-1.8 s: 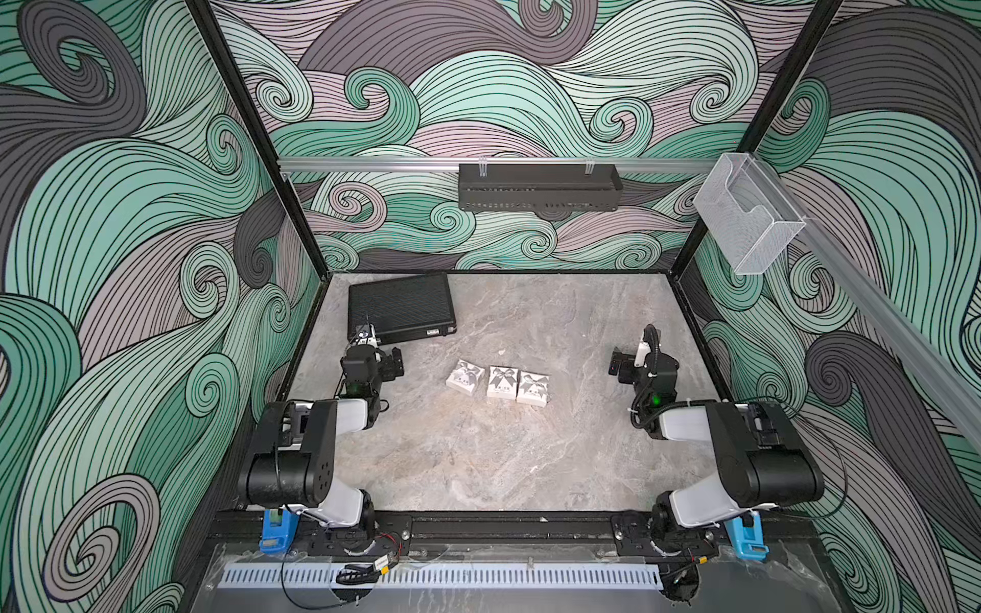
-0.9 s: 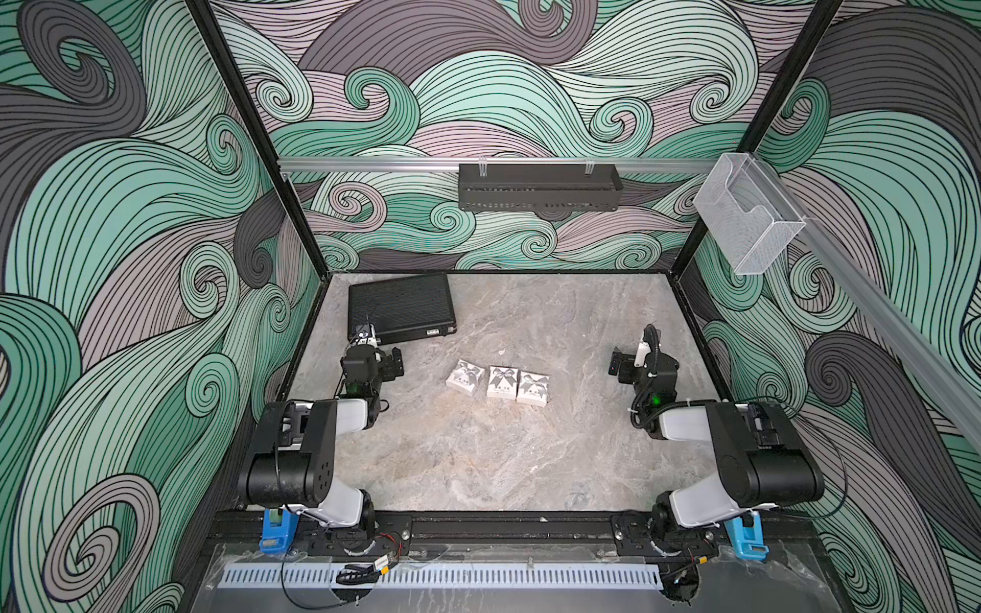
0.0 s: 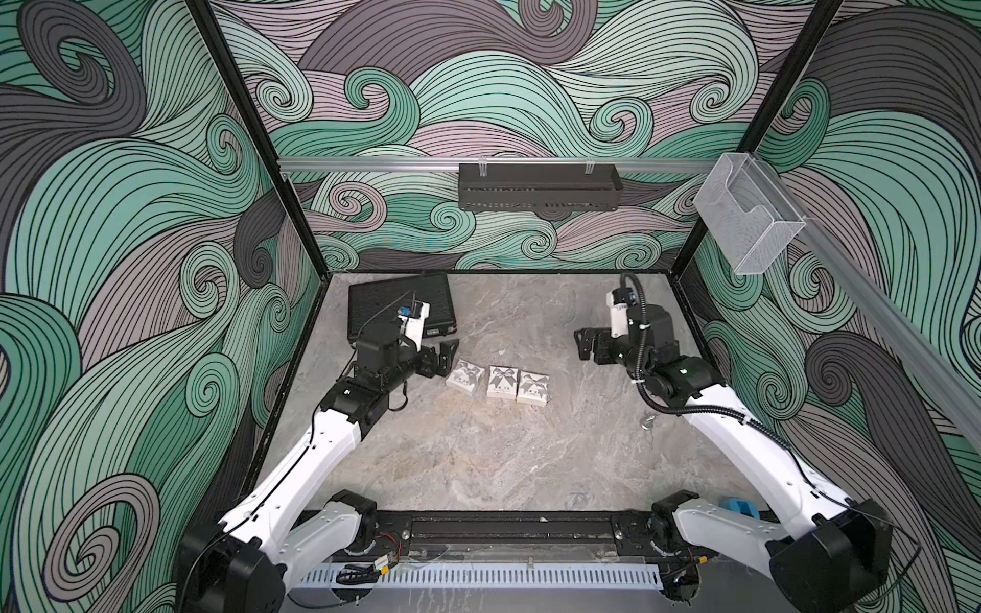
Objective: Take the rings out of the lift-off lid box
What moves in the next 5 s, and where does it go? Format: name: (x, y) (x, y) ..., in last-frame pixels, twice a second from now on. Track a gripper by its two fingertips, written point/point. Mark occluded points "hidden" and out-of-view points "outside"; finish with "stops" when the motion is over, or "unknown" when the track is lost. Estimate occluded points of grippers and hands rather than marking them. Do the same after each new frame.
white box lid with bow: (533, 386) (533, 386) (533, 386) (533, 386) (535, 386) (542, 387) (549, 388) (551, 387) (552, 386) (554, 384) (551, 378)
white jewelry box base: (532, 391) (532, 391) (532, 391) (532, 391) (534, 391) (542, 392) (549, 392) (551, 392) (552, 391) (554, 389) (548, 382)
robot's left gripper: (419, 331)/(455, 340) (447, 380)/(478, 401) (451, 378)/(481, 402) (452, 378)/(482, 402) (452, 378)/(482, 402) (452, 378)/(482, 402) (452, 379)/(483, 403) (452, 382)/(483, 406) (453, 381)/(483, 405) (454, 381)/(484, 404) (471, 367)/(497, 396)
robot's right gripper: (575, 333)/(614, 331) (541, 382)/(578, 378) (532, 390)/(568, 389) (524, 381)/(559, 383) (521, 381)/(554, 383) (528, 385)/(561, 385) (533, 383)/(564, 381) (535, 386)/(565, 385) (536, 388)/(564, 388) (537, 389)/(563, 389) (542, 378)/(566, 382)

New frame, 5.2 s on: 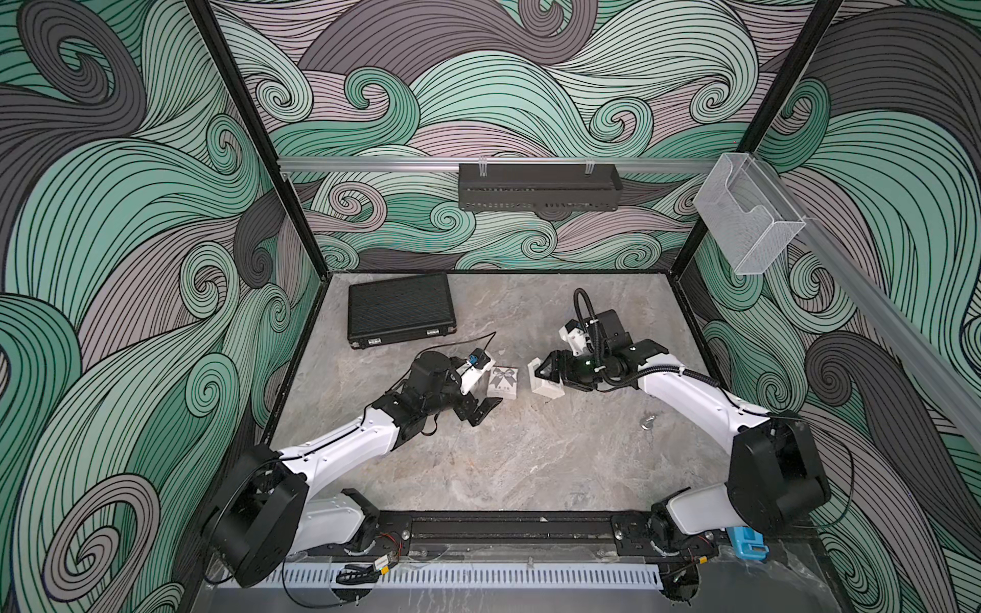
white box lid with bow: (549, 375) (530, 373) (525, 374) (522, 374) (521, 374) (521, 375) (523, 375) (537, 371) (567, 362) (590, 366) (595, 360)
white jewelry box base: (544, 379) (524, 376) (518, 377) stops
robot's left gripper: (477, 369)/(501, 400) (489, 367)/(509, 401) (500, 371)/(516, 403) stops
robot's right gripper: (536, 374)/(556, 381) (521, 369)/(534, 379) (518, 369)/(527, 379) (516, 371)/(524, 381) (515, 369)/(522, 380) (515, 371)/(522, 383) (518, 371)/(526, 382) (527, 368)/(534, 379) (555, 359)/(572, 367) (575, 366)/(600, 369) (581, 362)/(607, 360)

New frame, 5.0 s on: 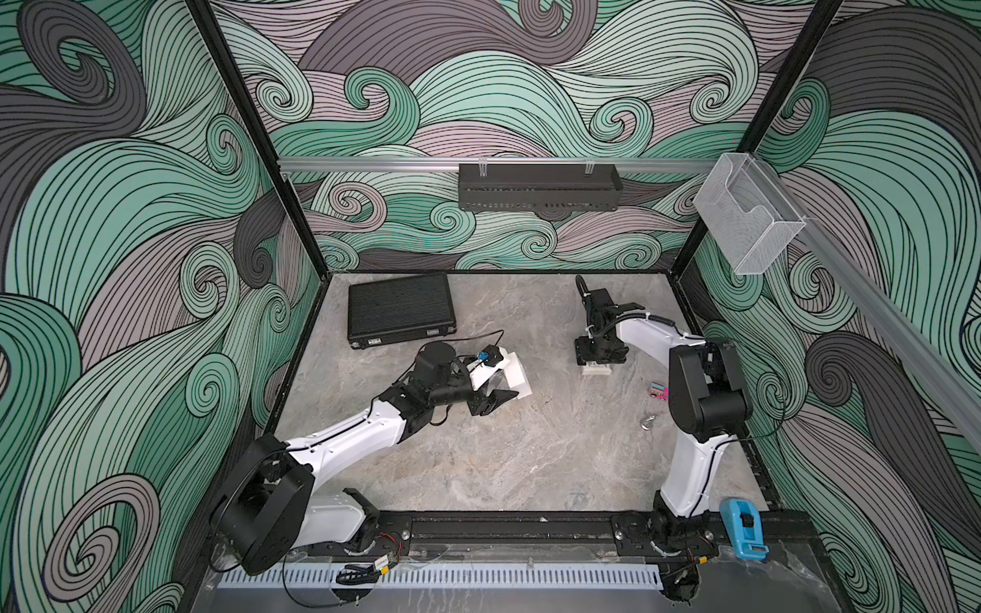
white jewelry box base: (515, 375) (515, 375) (515, 375) (517, 374) (517, 374) (518, 374) (523, 373) (554, 378) (571, 387) (560, 396) (546, 407)
robot's left gripper: (505, 369)/(516, 393) (505, 369)/(516, 393) (506, 368)/(517, 392) (506, 367)/(517, 391) (506, 367)/(517, 391) (506, 368)/(517, 392) (507, 367)/(518, 391) (488, 362)/(510, 397) (475, 370)/(500, 401) (469, 376)/(495, 405) (464, 379)/(491, 408)
robot's right gripper: (581, 362)/(607, 360) (576, 362)/(610, 359) (556, 350)/(581, 351) (525, 370)/(536, 371) (515, 362)/(522, 364) (511, 365)/(515, 366) (514, 366)/(515, 367) (547, 371)/(548, 371) (564, 385)/(565, 385) (557, 401)/(559, 400) (549, 420)/(549, 418)

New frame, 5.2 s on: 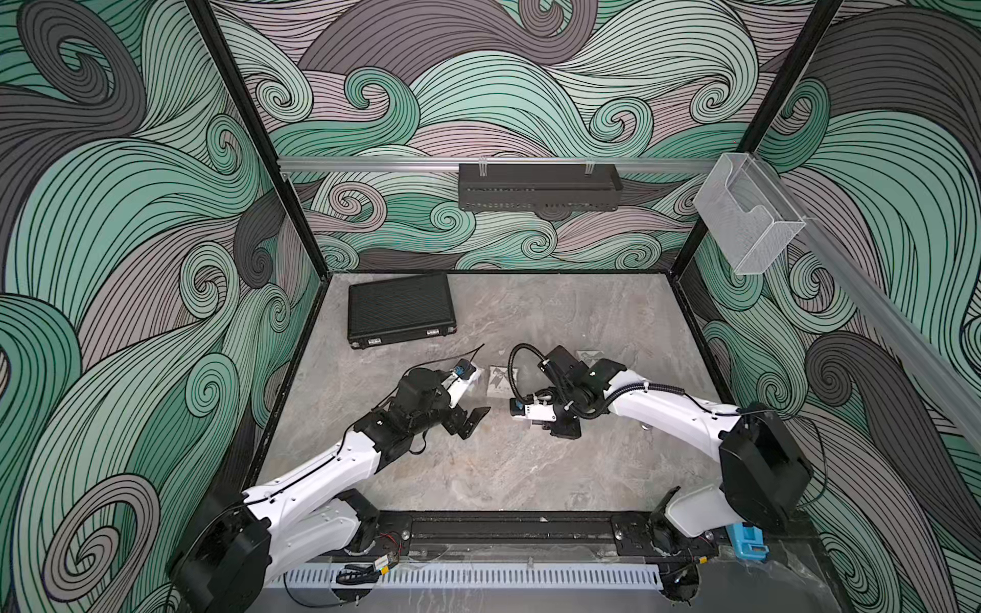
robot's left gripper: (461, 380)/(489, 409) (460, 378)/(488, 406) (458, 377)/(486, 405) (473, 371)/(499, 399) (485, 389)/(511, 416) (485, 390)/(514, 415) stops
robot's right gripper: (545, 428)/(545, 427) (535, 437)/(534, 435) (535, 438)/(533, 416) (549, 373)/(584, 352) (547, 398)/(571, 393) (541, 416)/(550, 414) (535, 417)/(542, 415) (533, 418)/(538, 417) stops

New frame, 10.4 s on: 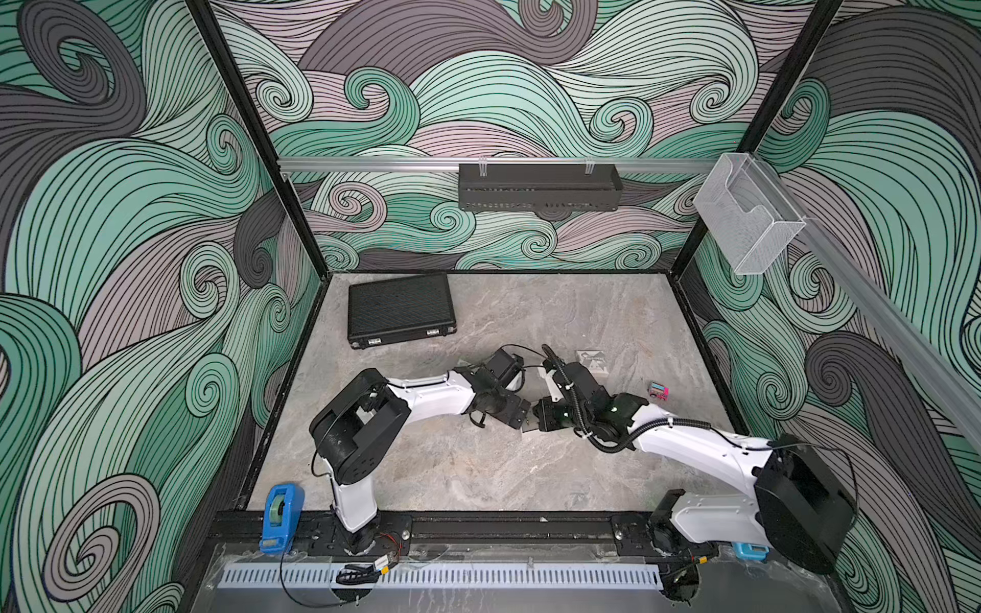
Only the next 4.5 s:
robot's right gripper: (533, 411)/(534, 411) (543, 428)/(544, 428) (527, 459)/(529, 458) (523, 463)/(524, 463) (517, 465)/(530, 454) (529, 437)/(558, 424) (529, 426)/(539, 423) (527, 422)/(533, 421) stops

